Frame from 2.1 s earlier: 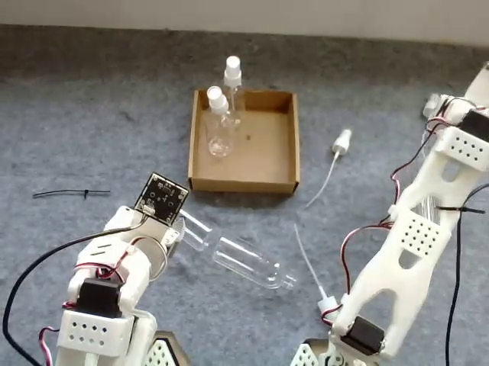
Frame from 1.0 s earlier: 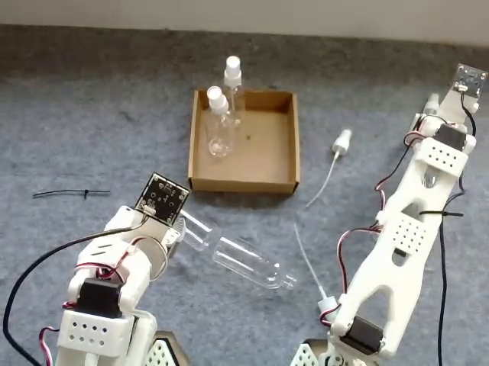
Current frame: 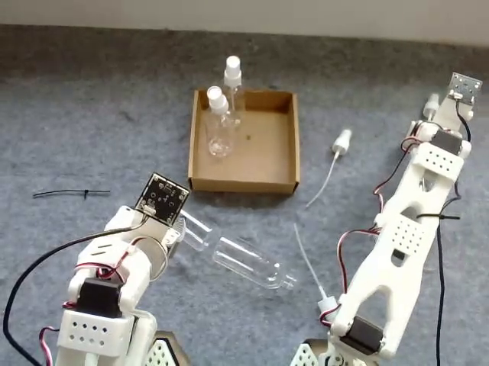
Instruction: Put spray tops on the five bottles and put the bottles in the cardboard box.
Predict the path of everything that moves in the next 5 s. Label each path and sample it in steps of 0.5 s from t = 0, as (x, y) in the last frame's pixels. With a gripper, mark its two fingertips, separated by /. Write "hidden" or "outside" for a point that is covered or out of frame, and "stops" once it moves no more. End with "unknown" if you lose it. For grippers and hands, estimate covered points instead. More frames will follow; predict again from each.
white spray top with tube: (427, 124) (427, 124) (427, 124) (427, 124) (427, 124) (419, 120) (416, 117) stops
right gripper: (419, 128)/(439, 136) (429, 120)/(449, 131) (428, 110)/(449, 120) (423, 105)/(444, 115) (422, 111)/(441, 118) (417, 133)/(437, 137) (423, 137)/(444, 140) (417, 129)/(438, 131) (407, 134)/(428, 134) stops

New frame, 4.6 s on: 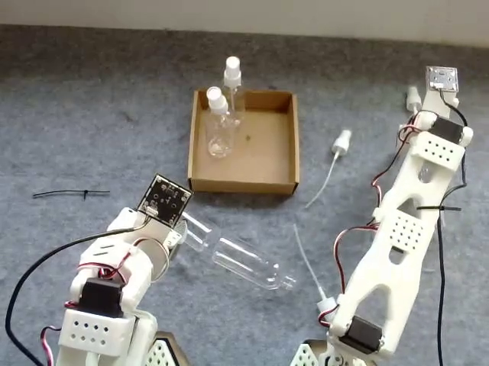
right gripper: (406, 134)/(426, 134) (406, 134)/(426, 134) (407, 133)/(426, 133) (413, 128)/(433, 128) (419, 122)/(440, 123) (416, 123)/(438, 123) (404, 132)/(426, 131) (400, 137)/(421, 136) (402, 138)/(424, 137) (409, 139)/(430, 139) (431, 133)/(452, 136)

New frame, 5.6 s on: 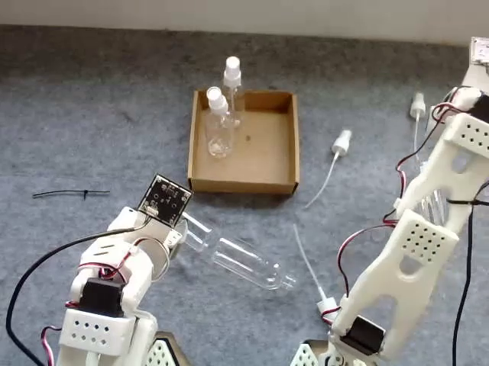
right gripper: (432, 125)/(454, 128) (407, 134)/(428, 135) (404, 136)/(425, 136) (405, 138)/(425, 138) (405, 139)/(424, 139) (405, 140)/(424, 141) (403, 145)/(421, 145) (403, 148)/(420, 148) (408, 151)/(424, 151) (391, 174)/(406, 173) (394, 157)/(410, 157)

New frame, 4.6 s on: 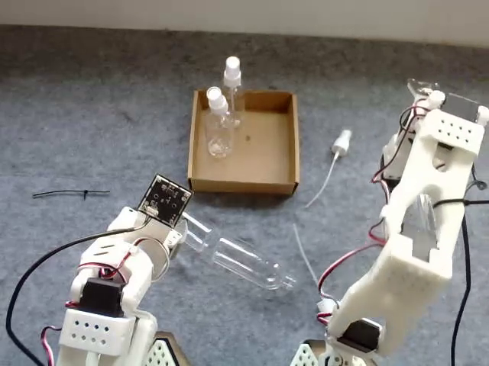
right gripper: (387, 180)/(402, 178) (396, 151)/(412, 152) (395, 139)/(411, 141) (393, 132)/(408, 135) (389, 130)/(403, 133) (378, 147)/(392, 148) (367, 165)/(382, 163) (302, 196)/(315, 190) (237, 227)/(248, 217) (173, 258)/(181, 244) (164, 250)/(177, 231)

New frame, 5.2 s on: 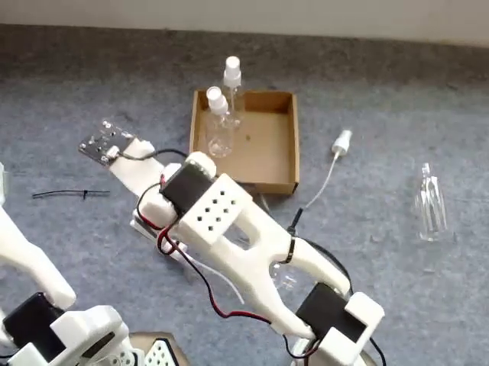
white spray top with tube: (190, 261) (190, 261) (190, 261) (190, 261) (190, 261) (190, 261) (198, 254) (199, 252) (193, 256) (187, 261) (180, 270)
left gripper: outside outside outside outside (108, 224)/(75, 210) (148, 259)/(145, 227) (169, 266)/(168, 230) (167, 264)/(163, 230) (172, 252)/(156, 237) (178, 243)/(154, 244) (179, 246)/(162, 248)
right gripper: (162, 244)/(177, 224) (298, 203)/(321, 190) (397, 203)/(423, 200) (402, 168)/(429, 168) (406, 189)/(436, 193) (408, 200)/(441, 207) (407, 204)/(442, 212) (408, 204)/(443, 212) (406, 208)/(441, 216) (404, 210)/(438, 219) (403, 210)/(436, 219)

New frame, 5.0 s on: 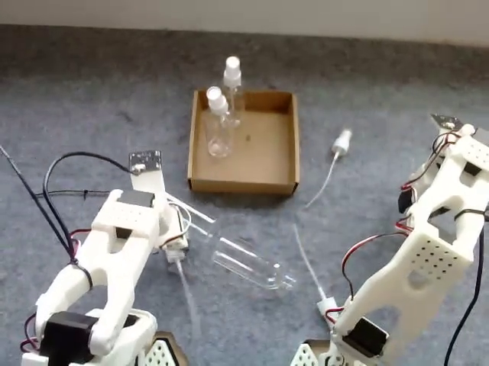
white spray top with tube: (180, 270) (159, 265) (105, 235) (84, 174) (83, 153) (106, 183) (112, 194) stops
clear plastic bottle: (431, 204) (434, 201) (452, 142) (372, 137) (324, 134) hidden hidden hidden hidden hidden hidden
left gripper: (179, 246)/(162, 248) (167, 244)/(150, 245) (109, 213)/(92, 217) (90, 148)/(63, 155) (94, 125)/(60, 131) (122, 156)/(88, 158) (130, 168)/(99, 168) stops
right gripper: (403, 210)/(436, 219) (408, 207)/(439, 215) (425, 154)/(460, 162) (346, 135)/(387, 136) (328, 152)/(369, 150) (381, 206)/(415, 206) (398, 218)/(429, 220) (403, 213)/(434, 217) (403, 213)/(434, 217) (400, 220)/(430, 223) (398, 222)/(429, 225)

